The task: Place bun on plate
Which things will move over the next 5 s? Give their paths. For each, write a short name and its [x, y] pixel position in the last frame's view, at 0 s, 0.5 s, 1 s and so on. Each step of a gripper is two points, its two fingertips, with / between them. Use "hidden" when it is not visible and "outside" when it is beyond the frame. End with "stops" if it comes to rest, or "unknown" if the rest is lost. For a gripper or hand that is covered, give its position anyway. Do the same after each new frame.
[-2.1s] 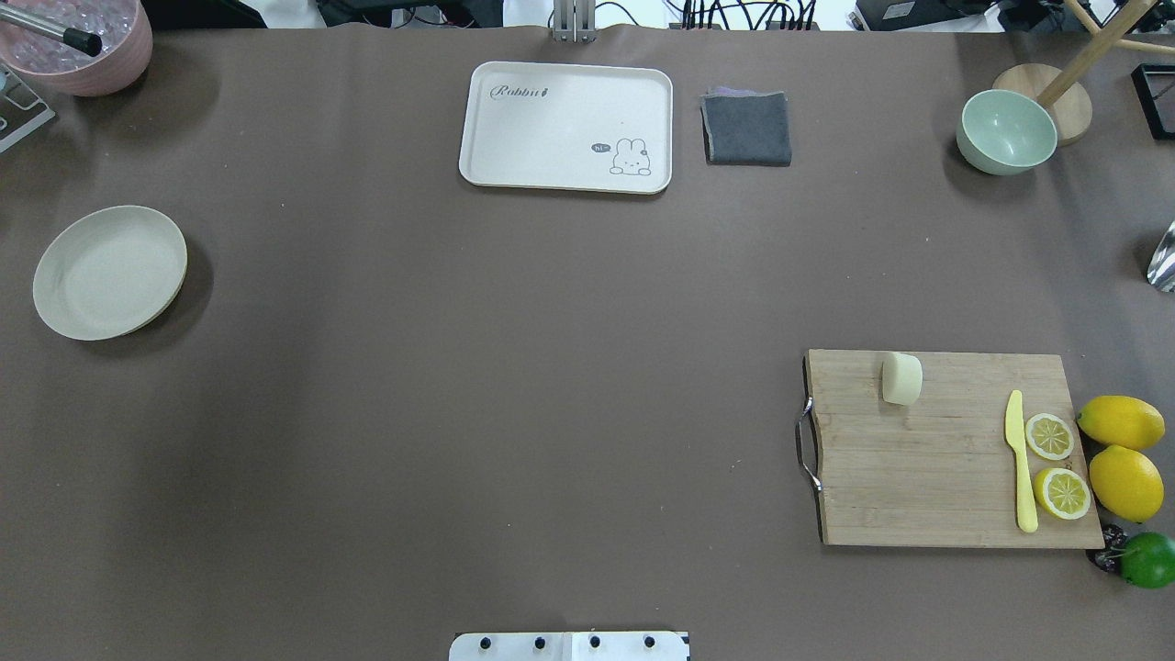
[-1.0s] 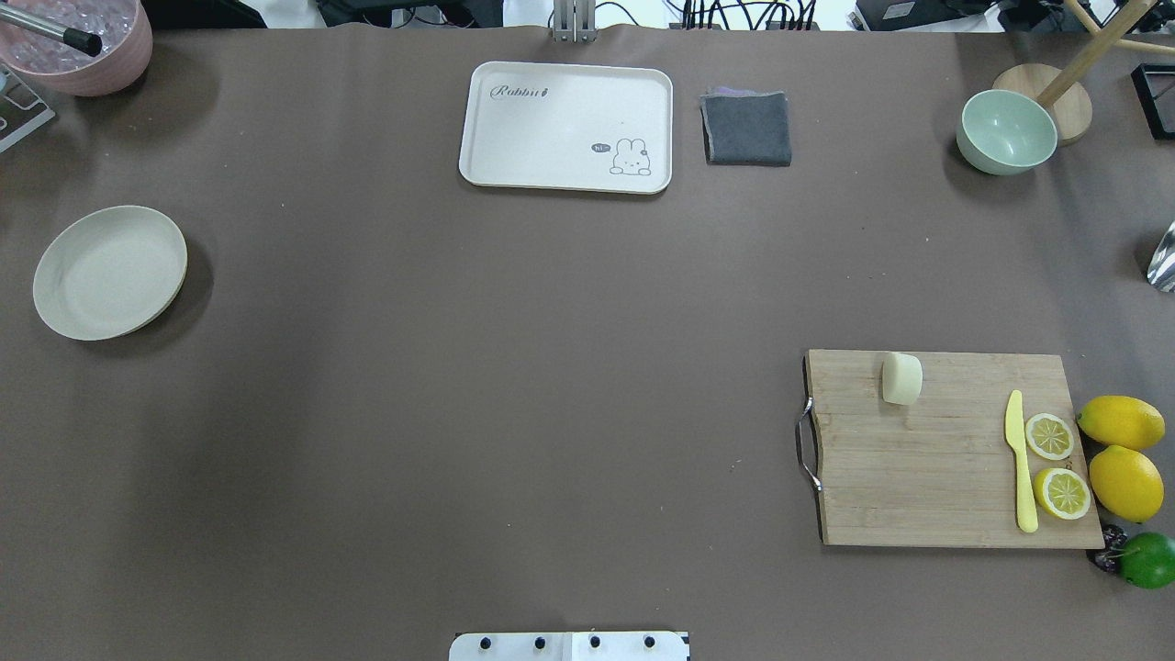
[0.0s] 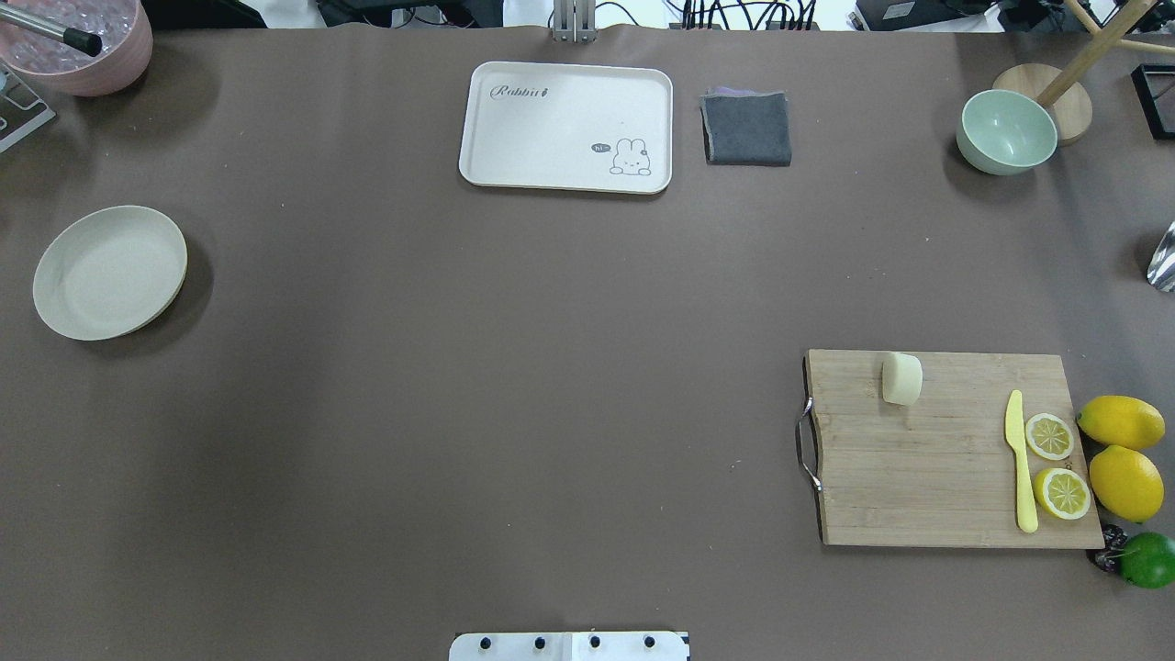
robot's left gripper: outside outside outside outside outside/[23, 254] outside/[29, 269] outside/[38, 273] [9, 272]/[48, 273] [21, 269]/[56, 270] [28, 270]/[54, 271] [41, 272]/[43, 272]

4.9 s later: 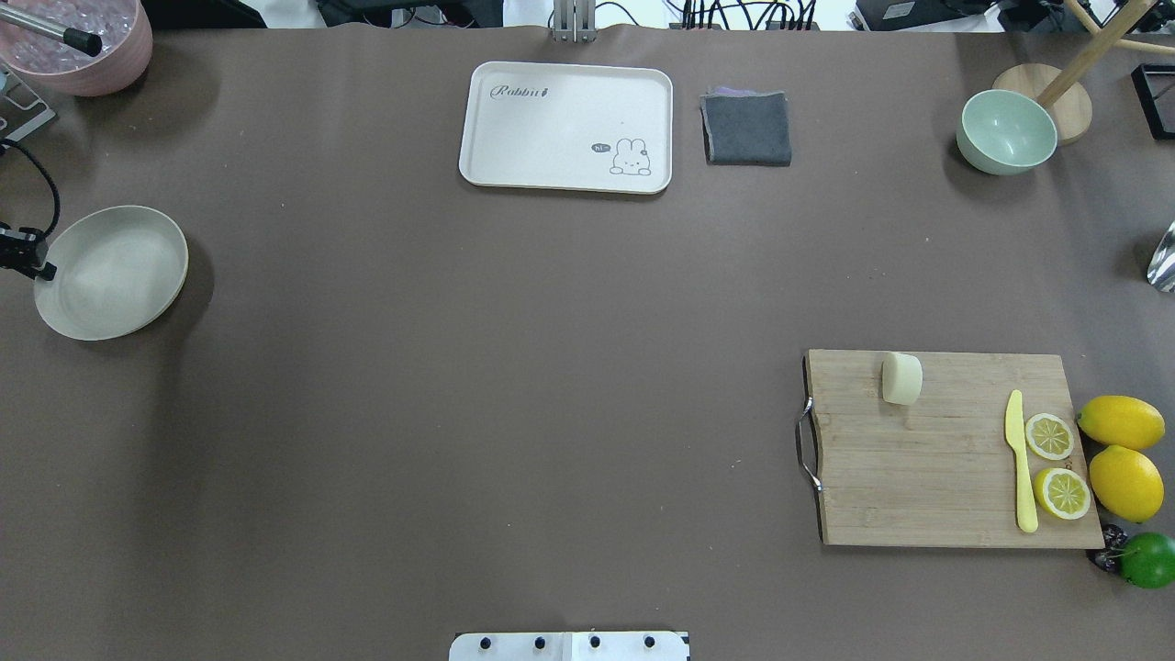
round cream plate: [112, 272] [133, 266] [241, 212] [441, 263] [543, 300] [571, 320] [579, 323] [579, 328] stops
white steamed bun: [901, 378] [901, 378] [901, 378] [901, 378] [901, 378] [901, 378] [901, 378] [901, 378] [901, 378] [901, 378] [884, 338]
robot's left gripper: [38, 272]/[47, 272] [51, 270]/[53, 270] [163, 223]/[166, 222] [386, 277]/[389, 276] [476, 322]/[478, 321] [494, 337]/[496, 336] [501, 339]/[503, 338] [498, 340]/[509, 337] [478, 344]/[523, 330] [478, 342]/[523, 329] [469, 329]/[516, 314]
robot's right gripper: outside outside outside [1121, 241]/outside [1043, 249]/[1098, 235] [955, 275]/[1013, 265] [901, 323]/[962, 315] [892, 359]/[952, 353] [880, 379]/[937, 378] [883, 377]/[921, 377] [878, 339]/[888, 339]

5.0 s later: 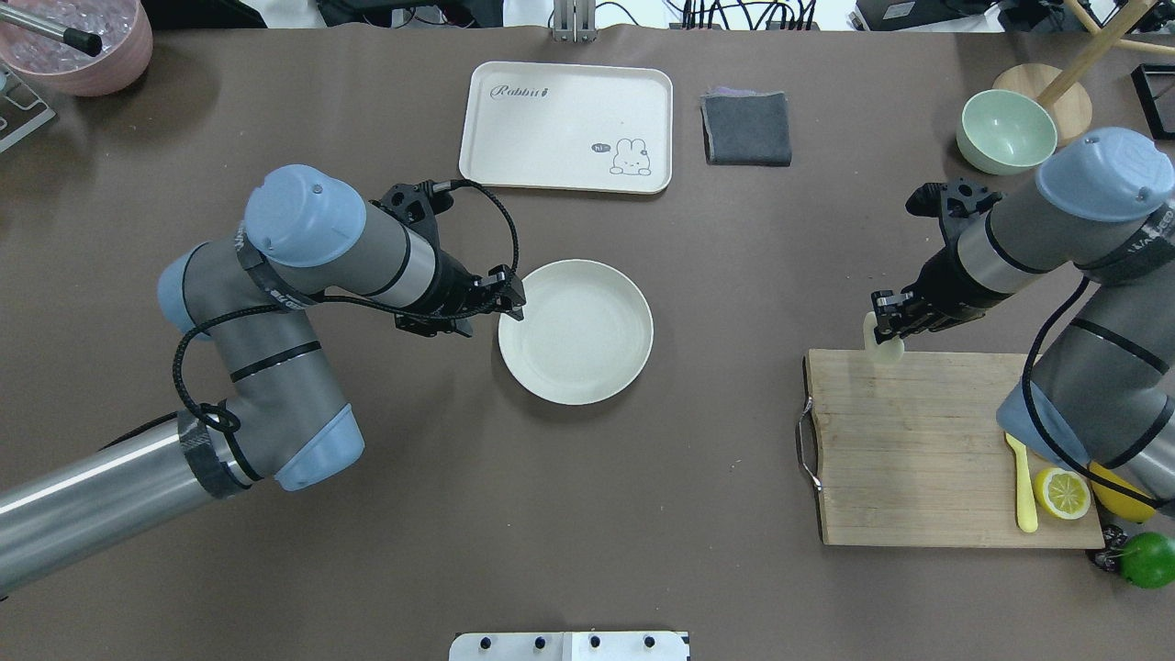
white steamed bun: [883, 336] [742, 324] [678, 325] [624, 328] [574, 330] stops
robot's left gripper: [466, 328]/[513, 313] [318, 290]/[364, 274] [218, 278]/[264, 266] [201, 280]/[248, 269] [192, 286]/[238, 276] [192, 287]/[238, 276] [193, 286]/[239, 275] [137, 259]/[186, 251] outside/[15, 210] outside outside
robot's right gripper: [875, 336]/[885, 336] [749, 313]/[755, 313] [602, 326]/[609, 326] [581, 320]/[589, 320] [571, 326]/[595, 325] [569, 323]/[598, 323] [562, 295]/[628, 296] [726, 236]/[797, 234] [981, 223]/[1046, 204] [1160, 230]/outside outside

